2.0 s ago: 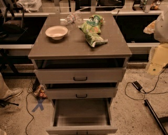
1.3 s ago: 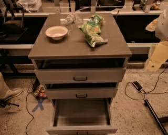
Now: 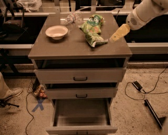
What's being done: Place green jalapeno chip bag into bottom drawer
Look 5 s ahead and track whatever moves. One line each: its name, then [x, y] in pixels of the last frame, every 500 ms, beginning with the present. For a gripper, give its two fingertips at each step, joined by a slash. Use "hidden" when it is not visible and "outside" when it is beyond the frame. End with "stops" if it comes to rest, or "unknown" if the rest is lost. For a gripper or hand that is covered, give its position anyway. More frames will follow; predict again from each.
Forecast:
crumpled green jalapeno chip bag: [95, 39] [95, 39] [95, 39] [95, 39] [95, 39] [97, 36] [102, 35] [110, 39] [119, 44] [123, 56] [122, 69]
robot gripper: [112, 42]/[110, 39] [101, 38]/[100, 36] [90, 36]/[89, 33] [87, 37]/[85, 34] [87, 38]/[85, 35] [94, 36]/[93, 34] [103, 36]/[102, 33] [112, 40]/[111, 38] [122, 45]/[120, 42] [126, 57]/[125, 54] [126, 70]/[125, 68]

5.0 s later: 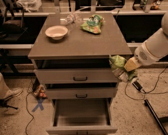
crumpled green jalapeno chip bag: [122, 69] [113, 82] [102, 94] [95, 100] [93, 103] [90, 105] [84, 114] [81, 119] [82, 119] [85, 118] [85, 118]
robot gripper: [126, 70]/[125, 68] [117, 83]/[116, 80] [105, 94]/[104, 92] [98, 101]/[97, 98] [95, 104]/[94, 102] [92, 107]/[92, 104] [86, 115]/[86, 113] [83, 120]/[83, 117] [83, 120]/[83, 118] [84, 119]/[83, 117] [89, 117]/[89, 115]

